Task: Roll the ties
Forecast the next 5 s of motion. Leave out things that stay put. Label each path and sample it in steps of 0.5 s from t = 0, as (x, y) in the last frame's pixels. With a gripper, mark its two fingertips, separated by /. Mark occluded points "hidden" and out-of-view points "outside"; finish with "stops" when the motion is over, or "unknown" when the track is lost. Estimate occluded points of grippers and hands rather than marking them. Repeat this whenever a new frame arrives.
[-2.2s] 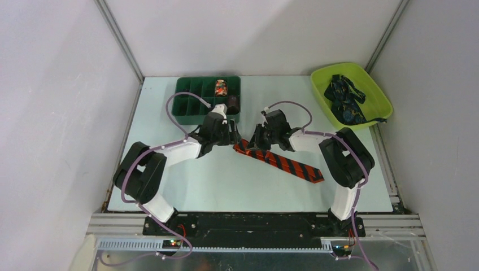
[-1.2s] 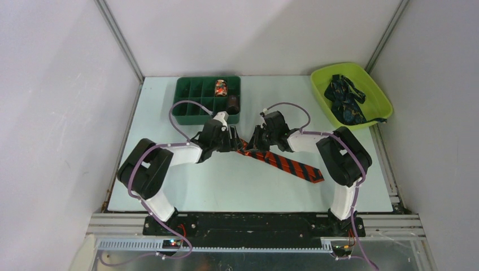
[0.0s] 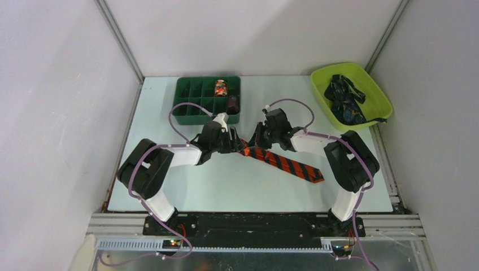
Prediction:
robot's left gripper: (234, 147)/(244, 146) (234, 147)/(244, 146) (235, 148)/(245, 147) (237, 148)/(244, 147) (238, 147)/(242, 147) (236, 144)/(239, 144) (235, 142)/(239, 143) (235, 142)/(238, 144) (238, 144)/(242, 146) (240, 147)/(248, 151) (244, 149)/(253, 154)
robot's right gripper: (247, 146)/(248, 146) (248, 150)/(248, 150) (247, 150)/(248, 150) (247, 150)/(247, 150) (248, 149)/(248, 149) (261, 134)/(262, 135) (267, 139)/(268, 139) stops

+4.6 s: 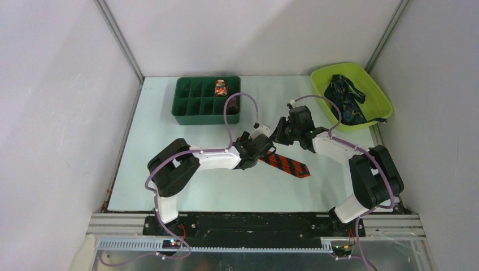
robot's left gripper: (240, 147)/(249, 152) (244, 150)/(254, 155) (245, 147)/(256, 153) (243, 137)/(256, 142) (205, 130)/(219, 128) (193, 136)/(207, 131) (192, 136)/(205, 131) (192, 138)/(205, 132) stops
robot's right gripper: (269, 139)/(271, 139) (269, 139)/(271, 139) (271, 137)/(274, 138) (272, 134)/(280, 136) (246, 132)/(261, 125) (236, 152)/(248, 138) (239, 154)/(250, 139) (241, 153)/(250, 140) (243, 150)/(248, 142) (240, 150)/(249, 139) (239, 151)/(250, 138)

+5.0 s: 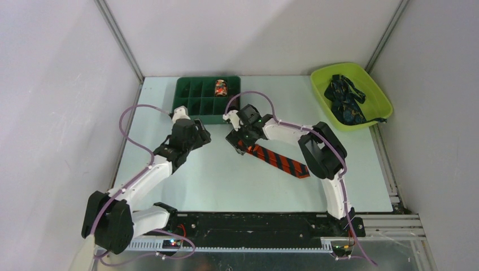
robot's left gripper: (195, 139)/(208, 134) (200, 137)/(213, 132) (212, 132)/(225, 127) (221, 133)/(233, 129) (226, 134)/(238, 131) (231, 139)/(243, 137) (235, 141)/(246, 140) (241, 141)/(251, 140) stops
robot's right gripper: (239, 152)/(250, 138) (244, 133)/(260, 126) (252, 141)/(256, 141) (247, 143)/(249, 143) (248, 145)/(249, 145) (249, 145)/(250, 146) (250, 147)/(252, 147) (252, 149)/(253, 149) stops

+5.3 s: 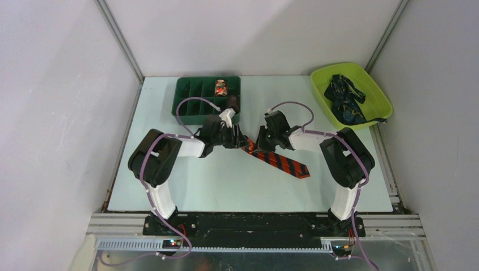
red and black striped tie: (274, 159) (273, 158) (270, 155) (264, 151) stops
robot's left gripper: (242, 143)/(249, 143) (244, 142)/(249, 143) (238, 139)/(243, 140) (234, 135)/(240, 136) (234, 134)/(239, 136) (235, 134)/(242, 137) (236, 137)/(245, 141) (240, 139)/(250, 144) (244, 140)/(255, 146) stops
robot's right gripper: (254, 150)/(255, 150) (254, 149)/(256, 149) (262, 137)/(264, 137) (270, 139)/(272, 140) (271, 140)/(273, 141) stops

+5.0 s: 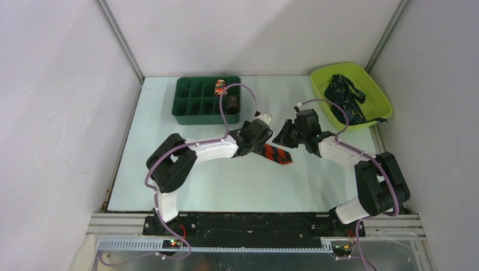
red and black striped tie: (265, 150) (264, 150) (263, 149) (263, 149) (263, 149) (263, 149) (265, 150) (265, 150) (264, 149) (261, 148) (256, 146)
robot's left gripper: (247, 140)/(258, 145) (247, 135)/(259, 140) (229, 128)/(244, 130) (226, 131)/(241, 131) (229, 131)/(243, 131) (232, 137)/(246, 137) (236, 141)/(249, 140) (240, 141)/(248, 140) (239, 140)/(246, 140) (235, 138)/(244, 139) (230, 136)/(239, 138)
robot's right gripper: (274, 141)/(275, 142) (274, 140)/(275, 141) (262, 142)/(264, 142) (251, 140)/(253, 141) (251, 142)/(252, 143) (250, 143)/(252, 143) (251, 143)/(252, 144) (251, 144)/(252, 144) (258, 135)/(261, 136) (269, 135)/(273, 136) (269, 136)/(273, 137)

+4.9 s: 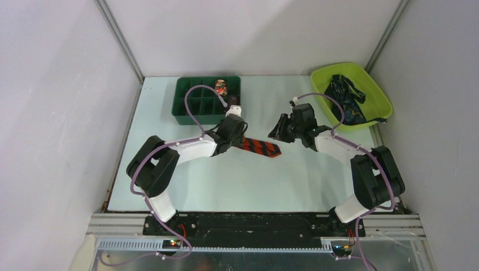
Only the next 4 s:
robot's left gripper: (231, 137)/(240, 138) (228, 134)/(238, 136) (228, 133)/(238, 137) (232, 135)/(243, 140) (235, 135)/(248, 141) (237, 135)/(249, 142) (243, 136)/(256, 142) (248, 138)/(261, 144) (252, 138)/(265, 145)

